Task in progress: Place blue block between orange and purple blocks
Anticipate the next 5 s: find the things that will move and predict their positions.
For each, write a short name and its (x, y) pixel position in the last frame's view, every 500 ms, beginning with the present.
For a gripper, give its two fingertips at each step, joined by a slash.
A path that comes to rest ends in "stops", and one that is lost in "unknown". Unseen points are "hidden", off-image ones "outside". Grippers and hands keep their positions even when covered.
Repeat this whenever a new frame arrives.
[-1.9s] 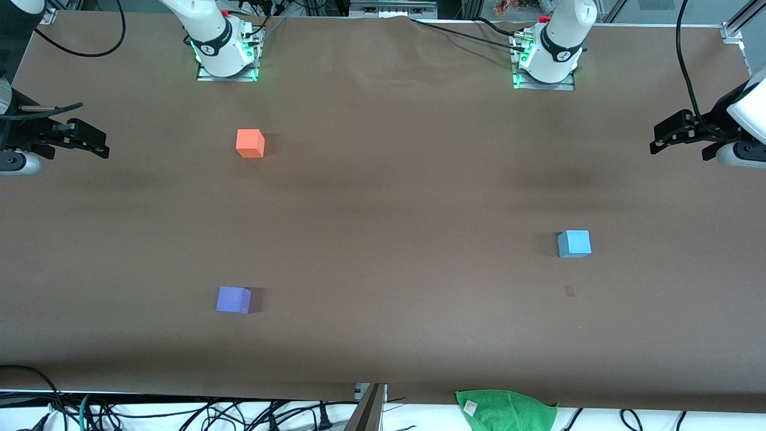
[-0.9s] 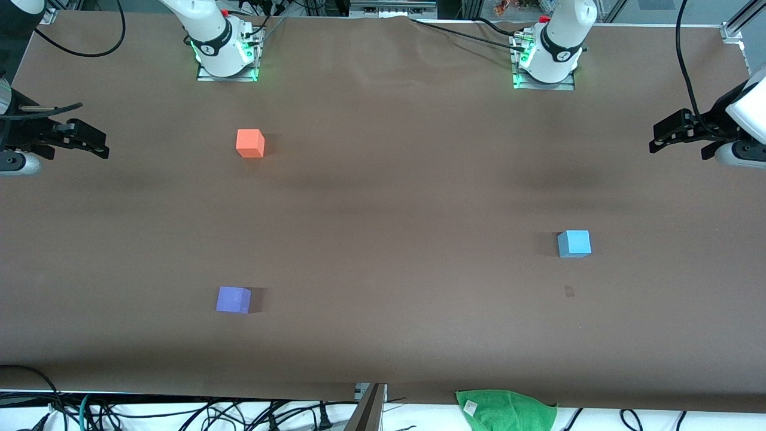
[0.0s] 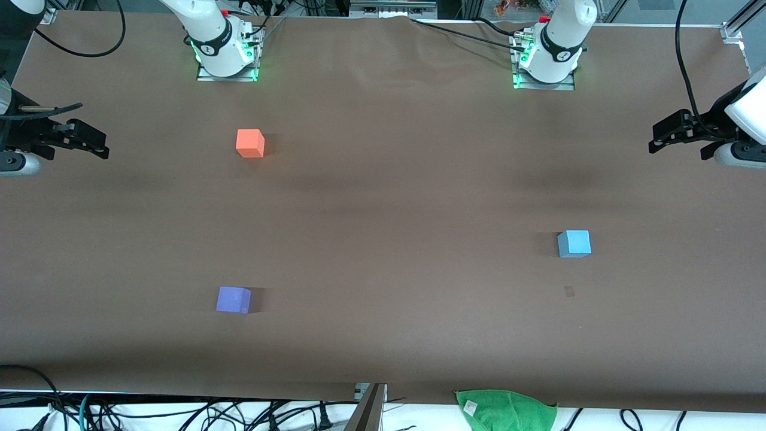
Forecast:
robot's left gripper: (652, 148)/(700, 154) (651, 149)/(699, 155) (638, 151)/(685, 158) (593, 177)/(634, 185) (584, 214)/(623, 221) (564, 237)/(598, 240) (559, 245)/(592, 247) (561, 241)/(580, 242) (552, 231)/(575, 233) (433, 193)/(454, 197) (374, 204)/(393, 204)

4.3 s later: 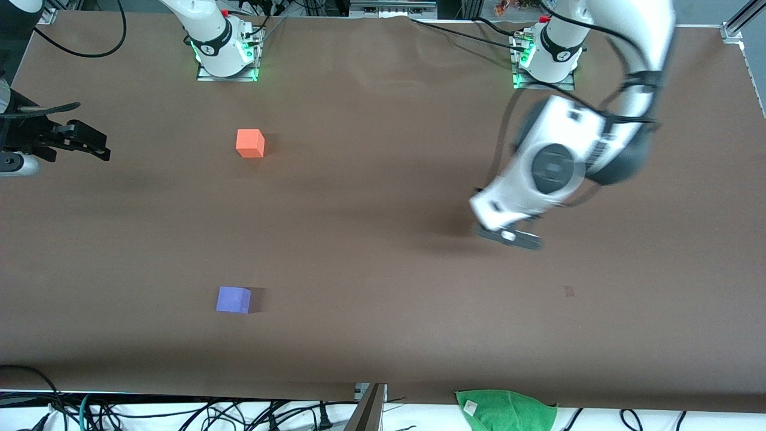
robot's left gripper: (485, 206)/(508, 212) (383, 199)/(402, 200) (372, 205)/(393, 205) (369, 204)/(401, 203) (454, 199)/(494, 197) (589, 202)/(634, 205) (662, 148)/(713, 151) (647, 144)/(696, 145) (632, 147)/(679, 148) stops
robot's right gripper: (57, 157)/(106, 156) (62, 161)/(110, 160) (74, 170)/(120, 169) (82, 175)/(127, 174) (123, 186)/(166, 185) (221, 203)/(260, 204) (317, 211)/(352, 214) (352, 211)/(384, 214) (363, 211)/(395, 212) (365, 209)/(396, 211) (371, 212)/(390, 213)

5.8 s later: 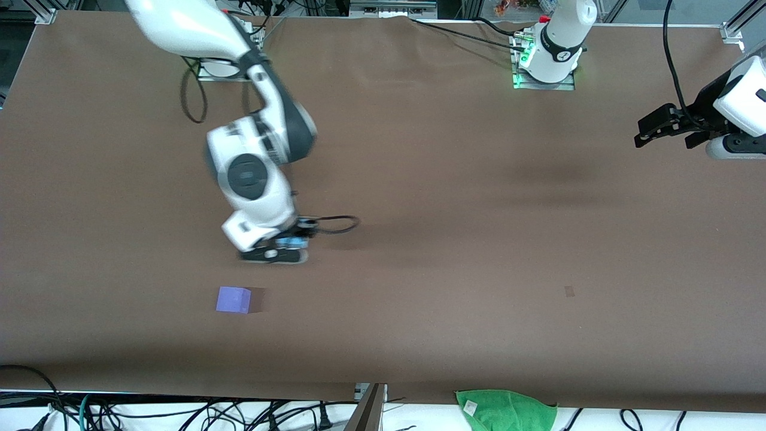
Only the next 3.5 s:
light blue block: (292, 236) (238, 231) (240, 222) stops
robot's left gripper: (638, 142)/(685, 143) (642, 138)/(689, 138) (651, 136)/(699, 136) (672, 135)/(721, 133) stops
robot's right gripper: (282, 236)/(302, 237) (214, 237)/(233, 238) (227, 224)/(244, 225) (230, 220)/(247, 220) (223, 222)/(249, 221) (178, 211)/(217, 209) (121, 178)/(167, 177) (98, 159)/(146, 160)

